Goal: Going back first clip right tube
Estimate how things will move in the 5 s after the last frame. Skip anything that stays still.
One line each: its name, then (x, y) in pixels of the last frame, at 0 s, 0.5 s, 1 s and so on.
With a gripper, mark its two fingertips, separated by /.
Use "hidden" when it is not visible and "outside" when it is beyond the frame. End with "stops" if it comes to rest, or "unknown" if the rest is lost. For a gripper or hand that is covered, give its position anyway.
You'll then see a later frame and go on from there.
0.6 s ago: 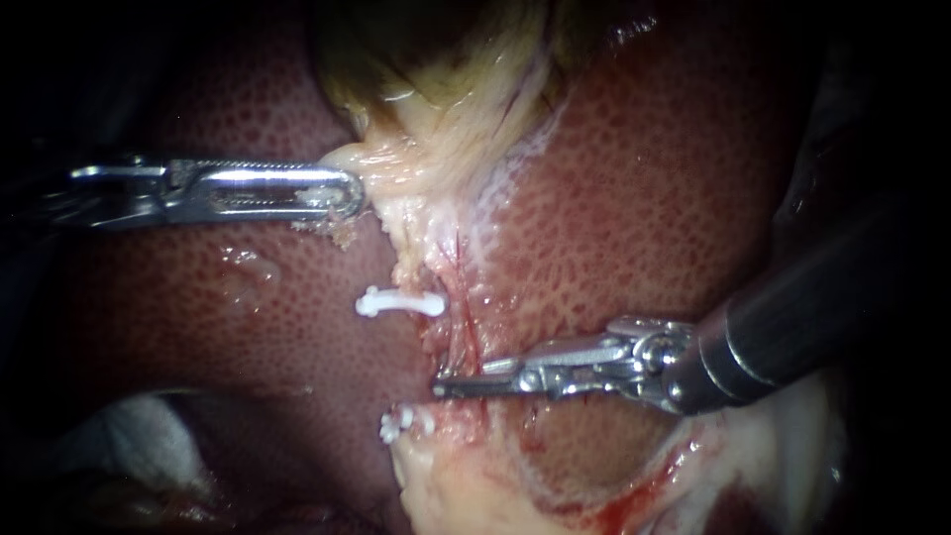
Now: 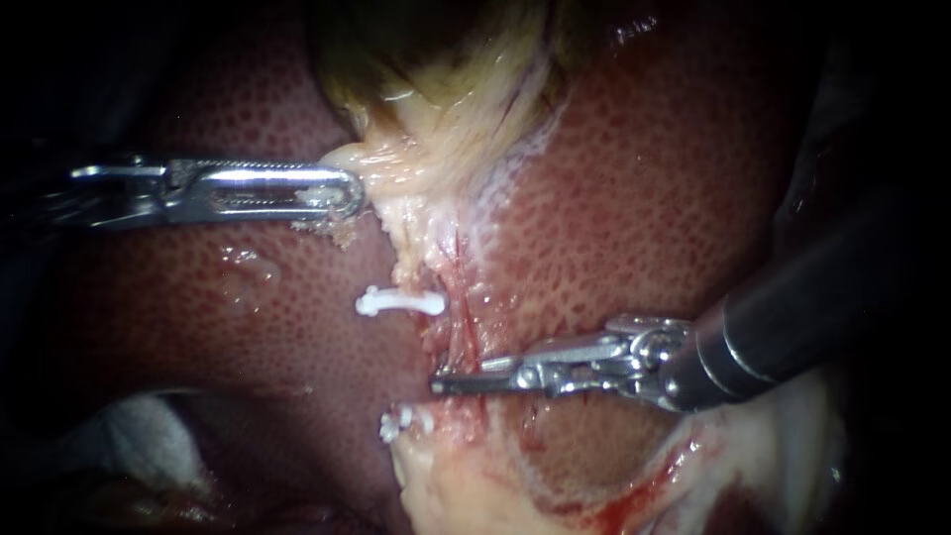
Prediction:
white surgical clip: hidden hidden (466, 376) (455, 376) (445, 376) (449, 375) (465, 372) (470, 391) (471, 372) stops
right gripper: (440, 372)/(432, 386) (473, 349)/(461, 384) (495, 334)/(479, 385) (475, 348)/(455, 401) (456, 361)/(430, 417) (453, 362)/(422, 418) (449, 359)/(425, 413) (447, 374)/(425, 438) (449, 354)/(440, 404) (501, 330)/(486, 383) (548, 299)/(544, 366)

